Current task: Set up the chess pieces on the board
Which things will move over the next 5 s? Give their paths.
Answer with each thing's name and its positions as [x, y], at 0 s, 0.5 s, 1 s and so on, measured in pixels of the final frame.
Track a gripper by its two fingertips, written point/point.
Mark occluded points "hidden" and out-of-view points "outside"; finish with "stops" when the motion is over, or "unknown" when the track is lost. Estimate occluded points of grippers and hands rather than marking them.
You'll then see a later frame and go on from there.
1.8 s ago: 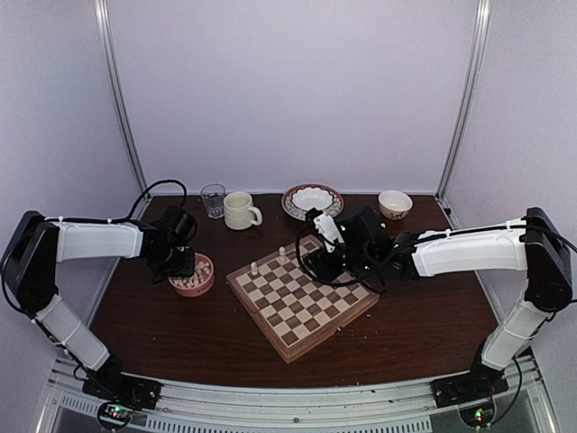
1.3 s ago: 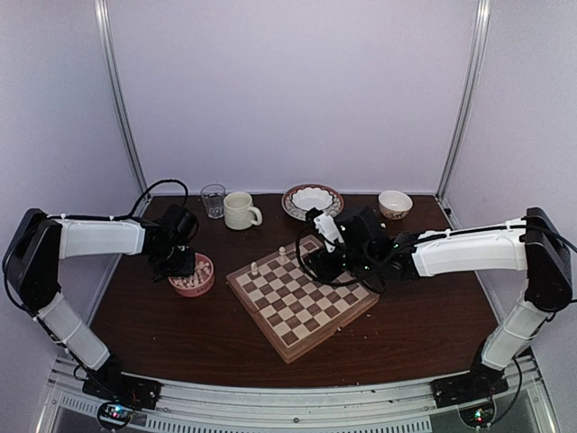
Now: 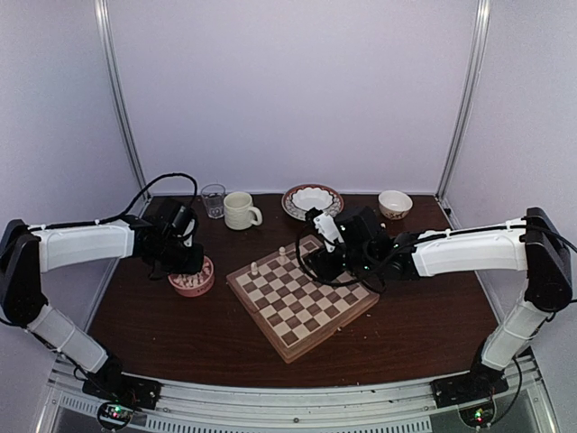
robot's left gripper: [199, 267]/[201, 267] [229, 268]/[231, 269] [261, 282]/[263, 284] [272, 295]/[273, 297] [273, 298]/[275, 299] [270, 295]/[278, 301] [265, 278]/[279, 288] [220, 253]/[237, 259] [175, 250]/[196, 252] [172, 244]/[193, 245] [172, 244]/[193, 245]
robot's right gripper: [305, 261]/[321, 250] [305, 259]/[322, 248] [319, 247]/[338, 237] [343, 234]/[364, 230] [343, 232]/[364, 228] [344, 231]/[365, 226] [343, 232]/[363, 227] [303, 263]/[317, 251] [277, 296]/[286, 284] [274, 302]/[281, 293] [274, 303]/[280, 295]

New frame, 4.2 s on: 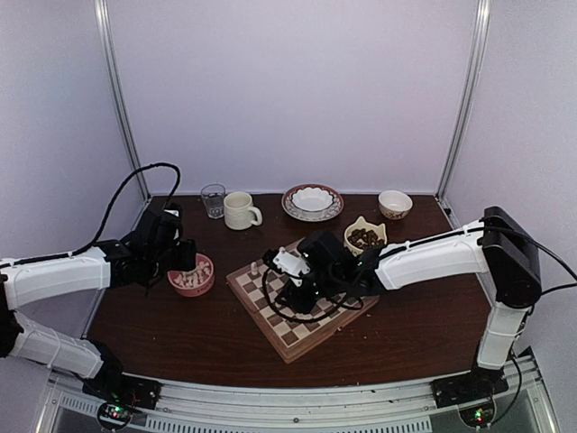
robot's right gripper: [276, 301]/[284, 290] [276, 303]/[281, 295] [275, 304]/[279, 298] [281, 296]/[283, 294] [300, 257]/[302, 256] [295, 260]/[298, 258] [288, 260]/[290, 258] [287, 263]/[289, 261] [288, 263]/[290, 262] [288, 263]/[291, 261] [285, 265]/[295, 259]

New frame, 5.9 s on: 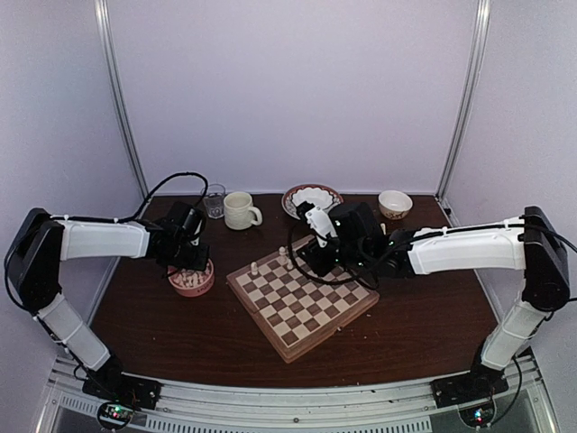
robot's left gripper: [194, 259]/[205, 260] [196, 263]/[206, 265] [198, 265]/[207, 267] [193, 265]/[200, 266] [190, 264]/[197, 265] [191, 271]/[199, 272] [189, 269]/[194, 270] [186, 260]/[191, 261] [198, 258]/[202, 258] [234, 258]/[237, 261] [258, 273]/[261, 277]
robot's right gripper: [298, 253]/[310, 244] [300, 253]/[312, 244] [300, 252]/[312, 244] [300, 252]/[312, 244] [300, 253]/[312, 244] [300, 253]/[312, 244] [300, 253]/[312, 244] [300, 253]/[312, 245] [293, 255]/[305, 247] [276, 269]/[286, 260] [268, 272]/[277, 262]

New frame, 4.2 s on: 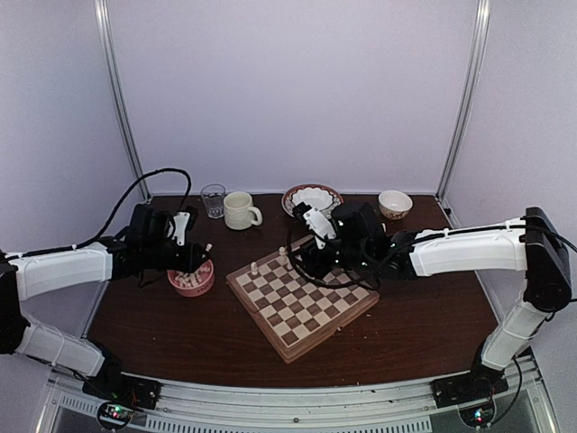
robot's left gripper: [205, 256]/[209, 256] [245, 267]/[248, 270] [259, 275]/[261, 278] [263, 279]/[265, 283] [263, 281]/[265, 284] [263, 279]/[265, 283] [254, 270]/[256, 273] [228, 252]/[232, 254] [207, 248]/[211, 249] stops
robot's right gripper: [289, 258]/[300, 249] [273, 271]/[283, 262] [268, 274]/[277, 265] [268, 277]/[274, 270] [268, 277]/[271, 273] [273, 272]/[275, 270] [298, 255]/[301, 254] [306, 252]/[309, 251] [302, 257]/[304, 256] stops

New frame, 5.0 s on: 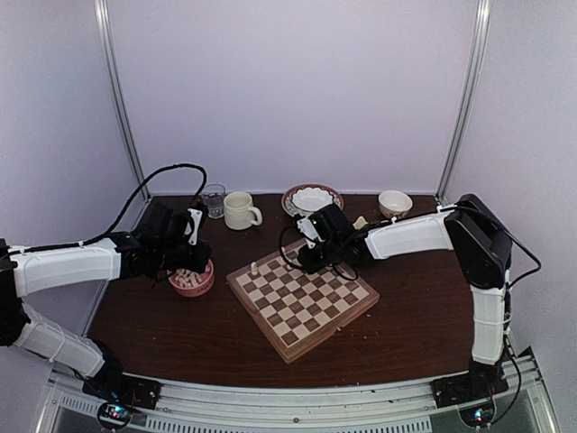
white chess piece: hidden hidden hidden hidden hidden hidden hidden [228, 264] [247, 263] hidden hidden
robot's left gripper: [205, 250]/[209, 251] [205, 250]/[209, 252] [205, 250]/[209, 252] [204, 250]/[208, 251] [204, 250]/[208, 251] [204, 251]/[208, 252] [205, 252]/[210, 253] [234, 253]/[237, 254] [253, 252]/[255, 253] [263, 257]/[264, 258] [267, 262]/[268, 263]
robot's right gripper: [299, 260]/[304, 258] [297, 261]/[305, 257] [299, 264]/[307, 260] [303, 264]/[305, 263] [303, 262]/[305, 262] [302, 262]/[304, 261] [301, 262]/[304, 260] [294, 256]/[302, 251] [266, 273]/[277, 264] [257, 274]/[266, 264] [257, 277]/[263, 270]

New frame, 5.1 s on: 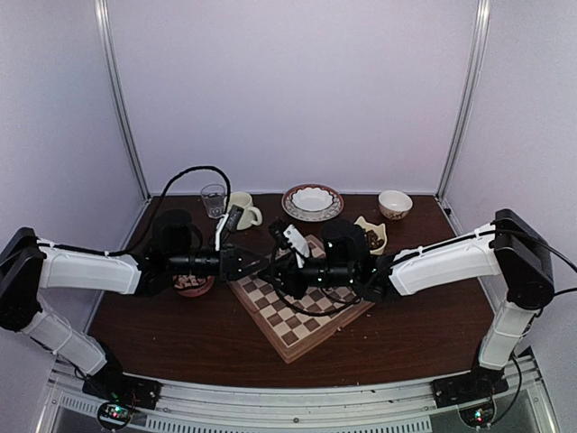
white chess piece: hidden hidden hidden hidden hidden hidden hidden [270, 267] [270, 249] stops
robot's left gripper: [267, 262]/[268, 263] [257, 256]/[265, 261] [255, 260]/[264, 266] [265, 270]/[273, 274] [273, 270]/[278, 272] [275, 269]/[278, 270] [267, 273]/[270, 274] [268, 262]/[269, 262] [269, 243]/[268, 243] [269, 240]/[267, 239] [268, 239]/[266, 239]
robot's right gripper: [258, 276]/[262, 271] [263, 276]/[265, 273] [274, 282]/[277, 278] [269, 285]/[272, 281] [271, 283]/[274, 278] [273, 281]/[277, 275] [269, 288]/[282, 267] [269, 276]/[283, 258] [274, 253]/[283, 243] [269, 257]/[274, 249] [271, 254]/[271, 252]

